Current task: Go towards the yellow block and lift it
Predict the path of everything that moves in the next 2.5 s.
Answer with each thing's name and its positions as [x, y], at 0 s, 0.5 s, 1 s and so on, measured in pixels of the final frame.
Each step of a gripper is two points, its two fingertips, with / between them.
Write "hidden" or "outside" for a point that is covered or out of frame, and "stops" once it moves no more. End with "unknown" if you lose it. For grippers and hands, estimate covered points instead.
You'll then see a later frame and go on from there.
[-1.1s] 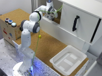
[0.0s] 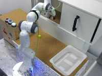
gripper: [53, 17]/[49, 15] [47, 21]/[43, 19] [43, 27]/[38, 26] [42, 31]/[37, 31] [41, 33]/[35, 33] [41, 34]/[36, 34]

